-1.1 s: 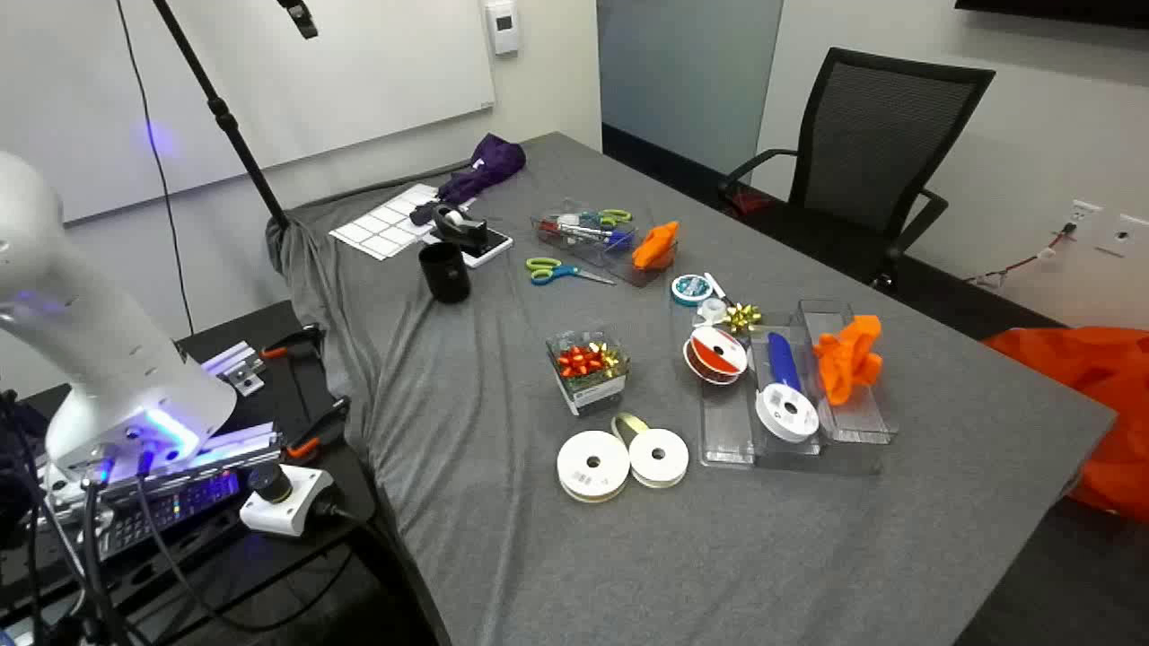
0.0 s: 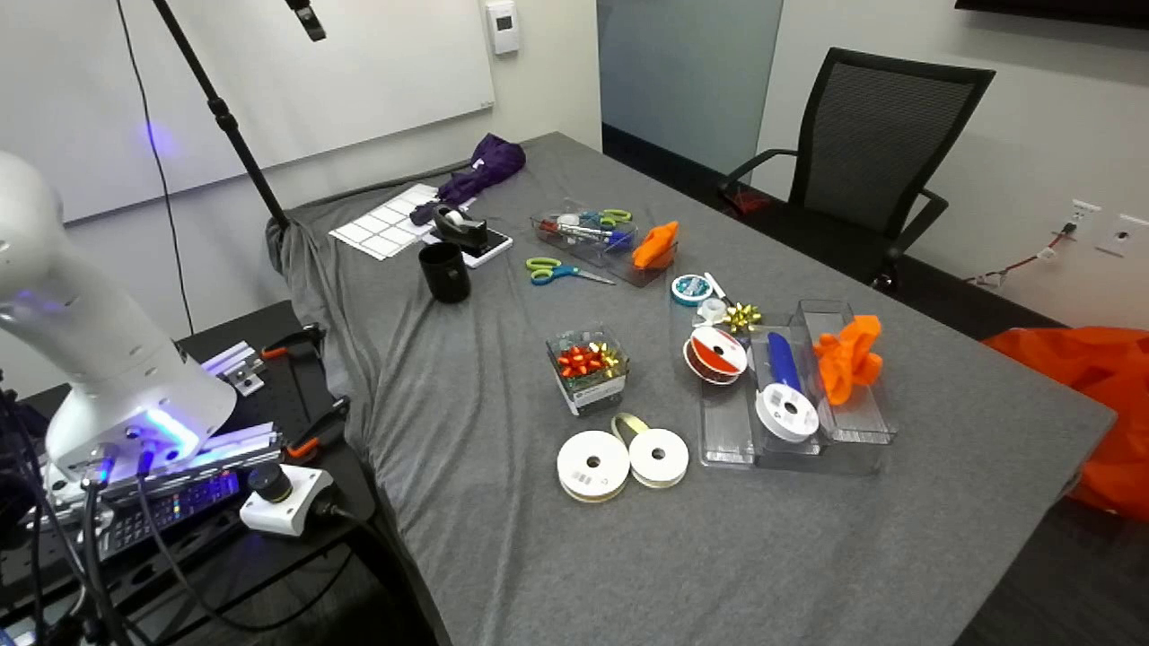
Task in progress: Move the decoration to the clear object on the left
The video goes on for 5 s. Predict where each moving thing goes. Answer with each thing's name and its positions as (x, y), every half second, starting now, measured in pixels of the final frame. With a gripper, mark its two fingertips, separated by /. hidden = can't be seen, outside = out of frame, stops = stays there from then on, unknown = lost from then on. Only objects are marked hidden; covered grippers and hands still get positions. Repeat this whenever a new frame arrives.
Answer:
gripper: (322, 33)/(313, 21) (377, 68)/(356, 50) (430, 77)/(404, 62) (433, 84)/(410, 69) (468, 189)/(456, 170) (506, 269)/(495, 241) (538, 283)/(526, 254) (537, 307)/(527, 270) (557, 352)/(553, 307) (572, 378)/(572, 333) (580, 375)/(582, 353)

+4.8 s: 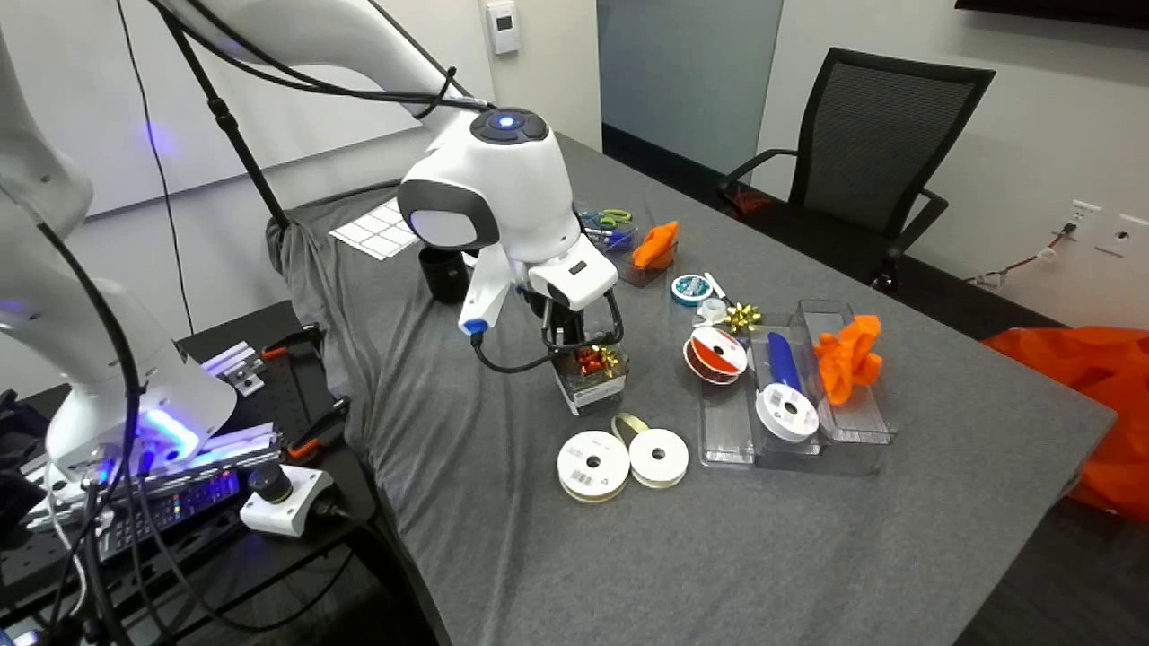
red gift bow: (580, 362) (580, 363) (578, 352) (568, 287) (555, 223) (553, 212) (554, 198) (556, 186) (569, 204) (564, 198) (548, 216)
gripper: (577, 378)/(579, 347) (584, 370)/(584, 364) (587, 355)/(587, 354) (575, 293)/(575, 293) (561, 228)/(561, 228) (560, 217)/(560, 216) (541, 173)/(541, 173) (558, 188)/(558, 187) (571, 207)/(571, 207) (566, 199)/(566, 199) (557, 202)/(563, 192)

